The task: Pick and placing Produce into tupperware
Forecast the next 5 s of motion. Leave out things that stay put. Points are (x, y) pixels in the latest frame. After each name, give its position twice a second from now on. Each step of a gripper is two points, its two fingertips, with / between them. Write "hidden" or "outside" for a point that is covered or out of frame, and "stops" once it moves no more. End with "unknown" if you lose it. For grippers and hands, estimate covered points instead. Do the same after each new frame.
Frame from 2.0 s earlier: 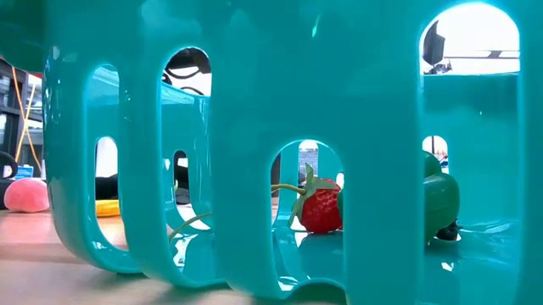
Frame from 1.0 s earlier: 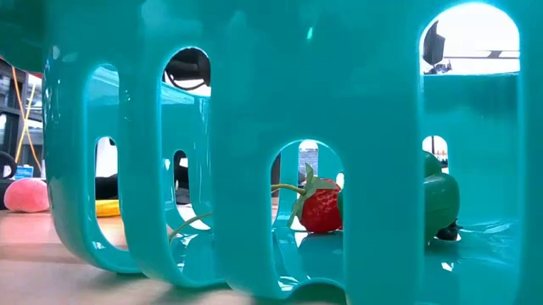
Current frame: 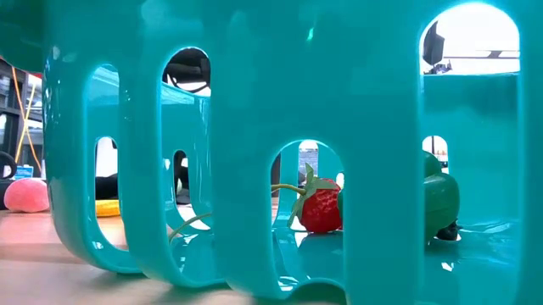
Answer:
light green toy cabbage: (187, 185) (188, 181) (194, 164) (195, 160) (195, 158) hidden (223, 76) hidden hidden hidden hidden
black robot gripper: (168, 188)/(205, 188) (171, 185)/(206, 185) (176, 167)/(213, 167) (177, 164)/(213, 164) (177, 162)/(214, 162) (183, 141)/(221, 141) (197, 93)/(239, 93) (222, 43)/(267, 43) outside outside outside

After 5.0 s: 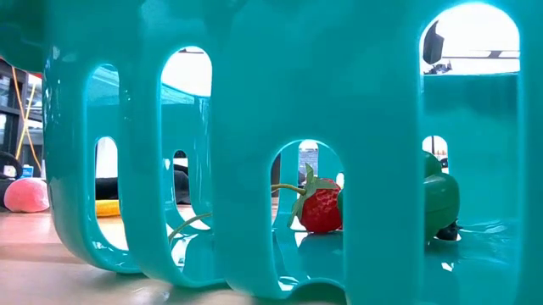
light green toy cabbage: hidden hidden hidden hidden hidden hidden hidden (263, 202) (257, 202) (248, 204) (238, 205)

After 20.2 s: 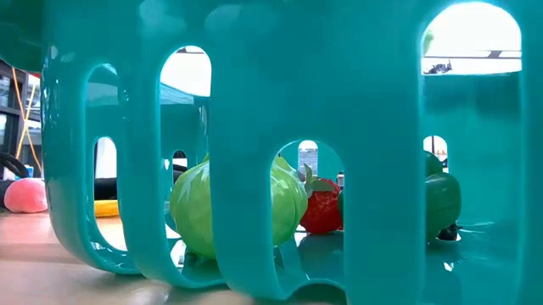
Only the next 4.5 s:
light green toy cabbage: (238, 205) (238, 205) (167, 205) (153, 205) stops
pale green toy star fruit: (378, 42) (370, 49) (294, 183) (278, 210) stops

